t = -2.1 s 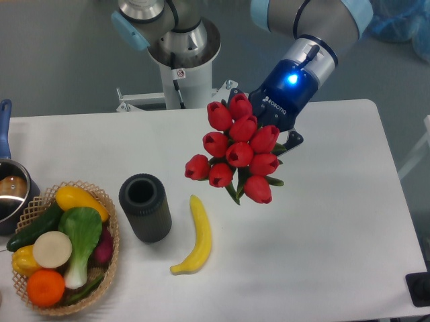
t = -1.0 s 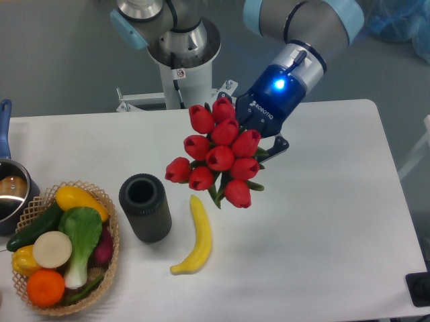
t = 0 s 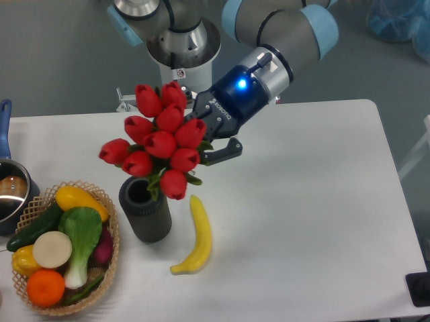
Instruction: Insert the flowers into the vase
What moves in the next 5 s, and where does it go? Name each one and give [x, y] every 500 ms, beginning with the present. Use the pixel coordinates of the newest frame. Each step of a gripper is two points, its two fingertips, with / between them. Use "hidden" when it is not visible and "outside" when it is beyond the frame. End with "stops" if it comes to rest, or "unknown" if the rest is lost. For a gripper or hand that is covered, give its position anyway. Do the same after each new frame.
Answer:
red tulip bouquet: [159, 143] [140, 131] [139, 119] [137, 116] [133, 125] [129, 135] [126, 146] [124, 157] [126, 164] [128, 170] [128, 173]
gripper: [170, 172]/[153, 152] [147, 161]/[132, 141] [142, 155]/[129, 135] [139, 149]/[126, 130] [139, 152]/[125, 133] [139, 164]/[126, 145] [123, 171]/[111, 152] [127, 180]/[115, 161] [130, 186]/[118, 166] [133, 190]/[121, 171] [134, 194]/[123, 175]

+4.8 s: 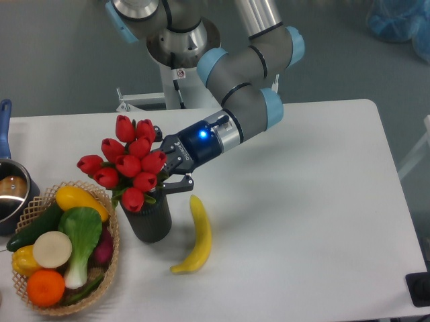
red tulip bouquet: [128, 172] [128, 174] [128, 174] [128, 177] [128, 178] [136, 180] [135, 182] [134, 185] [131, 187] stops
gripper: [134, 192]/[122, 173] [134, 193]/[122, 175] [134, 193]/[122, 174] [135, 196]/[123, 177] [138, 199]/[125, 178] [142, 202]/[125, 175] [146, 204]/[126, 171] [149, 205]/[127, 170] [153, 205]/[132, 171] [164, 198]/[141, 166] [206, 177]/[177, 150]

